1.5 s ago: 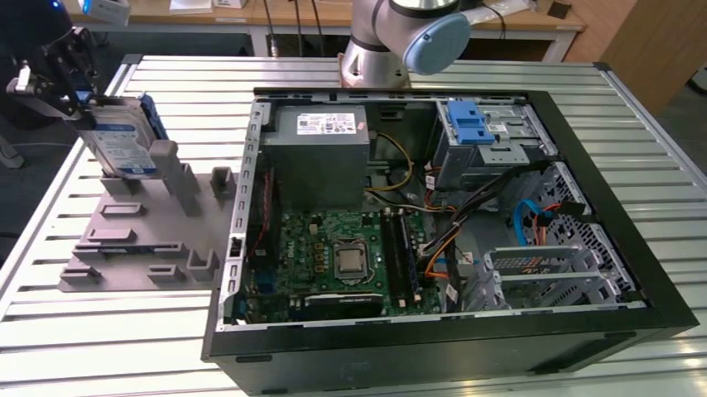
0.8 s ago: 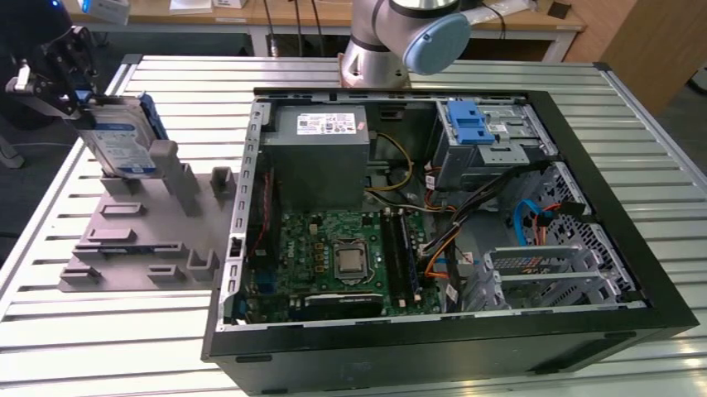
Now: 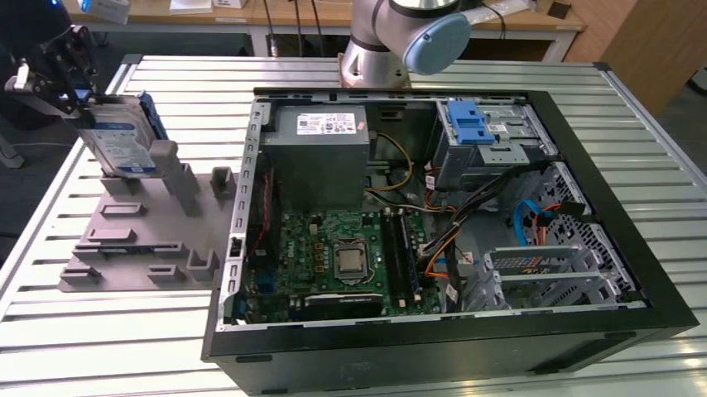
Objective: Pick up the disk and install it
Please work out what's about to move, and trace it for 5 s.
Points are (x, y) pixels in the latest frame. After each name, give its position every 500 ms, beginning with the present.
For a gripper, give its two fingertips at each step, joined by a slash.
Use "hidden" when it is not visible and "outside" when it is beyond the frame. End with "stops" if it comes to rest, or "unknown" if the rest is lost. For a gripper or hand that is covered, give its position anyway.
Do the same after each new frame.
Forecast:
hard disk in blue caddy: (124, 137) (123, 135) (122, 132) (119, 126) (117, 123) (116, 121) (115, 120) (115, 118) stops
gripper: (99, 118)/(91, 131) (99, 117)/(91, 131) (97, 115)/(89, 129) (92, 106)/(83, 120) (90, 104)/(81, 117) (90, 103)/(81, 116) (89, 101)/(80, 115) (87, 99)/(79, 113) (86, 97)/(77, 111) stops

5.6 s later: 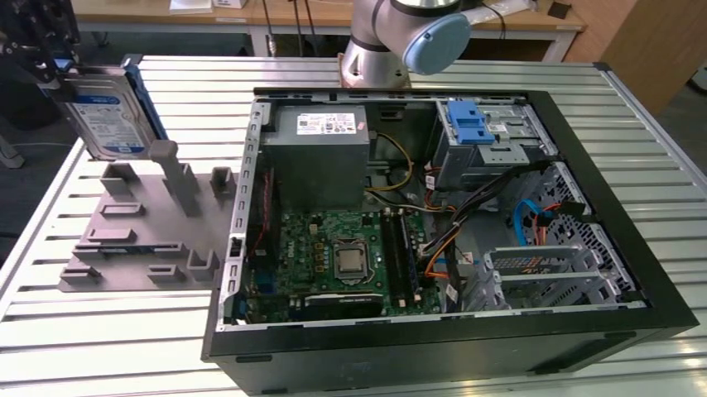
hard disk in blue caddy: (112, 112) (111, 112) (111, 111) (110, 111) (110, 109) (109, 106) (106, 101) (102, 95) (98, 89) (95, 84) (89, 74)
gripper: (82, 92)/(73, 105) (82, 91)/(73, 104) (81, 90)/(72, 104) (81, 89)/(72, 103) (80, 88)/(71, 102) (79, 85)/(69, 99) (76, 81)/(66, 94) (71, 73)/(61, 87) (67, 66)/(56, 80) (62, 59)/(51, 73) (56, 50)/(45, 64)

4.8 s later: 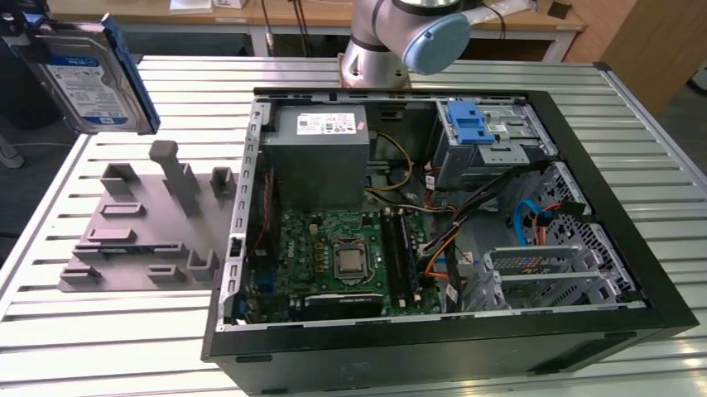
hard disk in blue caddy: (91, 77) (86, 70) (81, 62) (75, 54) (71, 47) (68, 40) (64, 33) (63, 33) (65, 35) (68, 36) (72, 36)
gripper: (59, 54)/(48, 68) (53, 45)/(42, 59) (48, 36)/(36, 50) (41, 26)/(28, 39) (32, 12)/(19, 25) (25, 0)/(11, 13) (25, 0)/(11, 13) (23, 1)/(9, 14) (24, 3)/(10, 16) (30, 3)/(16, 16) (34, 3)/(20, 16)

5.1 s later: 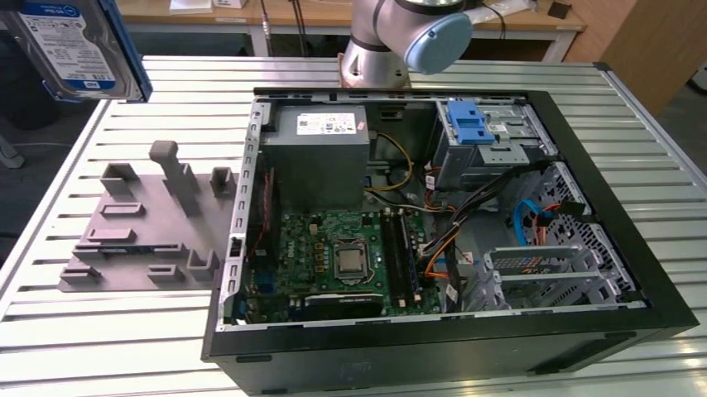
hard disk in blue caddy: (73, 36) (76, 36) (78, 36) (81, 36) (84, 36) (87, 36) (90, 36) (93, 36) (96, 36) (99, 36) (103, 36)
gripper: (35, 3)/(21, 16) (37, 3)/(24, 17) (40, 3)/(27, 17) (44, 3)/(31, 17) (47, 4)/(34, 17) (50, 4)/(37, 17) (53, 4)/(41, 17) (57, 4)/(44, 17) (61, 4)/(48, 17) (64, 4)/(51, 17) (68, 4)/(56, 17)

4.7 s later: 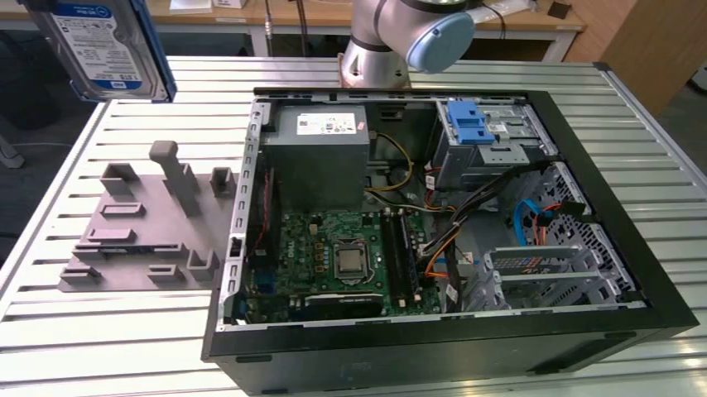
hard disk in blue caddy: (101, 36) (104, 36) (108, 36) (112, 36) (115, 36) (119, 36) (123, 37) (126, 37) (129, 37) (132, 38) (136, 39)
gripper: (65, 4)/(53, 17) (70, 4)/(58, 17) (74, 4)/(62, 17) (78, 4)/(66, 17) (82, 4)/(70, 17) (85, 4)/(74, 17) (89, 4)/(78, 17) (93, 5)/(82, 18) (96, 5)/(86, 18) (99, 6)/(89, 19) (103, 6)/(92, 19)

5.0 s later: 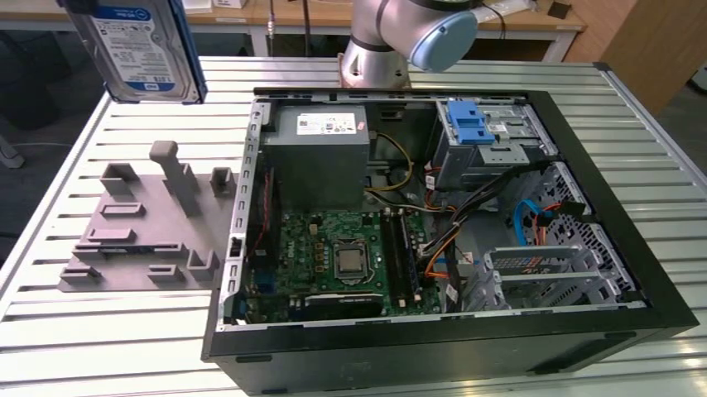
hard disk in blue caddy: (136, 39) (140, 39) (143, 41) (147, 43) (154, 47) (161, 51) (169, 55) (176, 60) (182, 66) (188, 72) (199, 78)
gripper: (103, 6)/(92, 19) (107, 6)/(97, 19) (111, 7)/(101, 20) (115, 10)/(104, 23) (112, 15)/(102, 29) (114, 20)/(104, 34) (125, 23)/(115, 38) (142, 26)/(133, 41) (148, 32)/(139, 47) (150, 39)/(140, 55) (162, 43)/(153, 60)

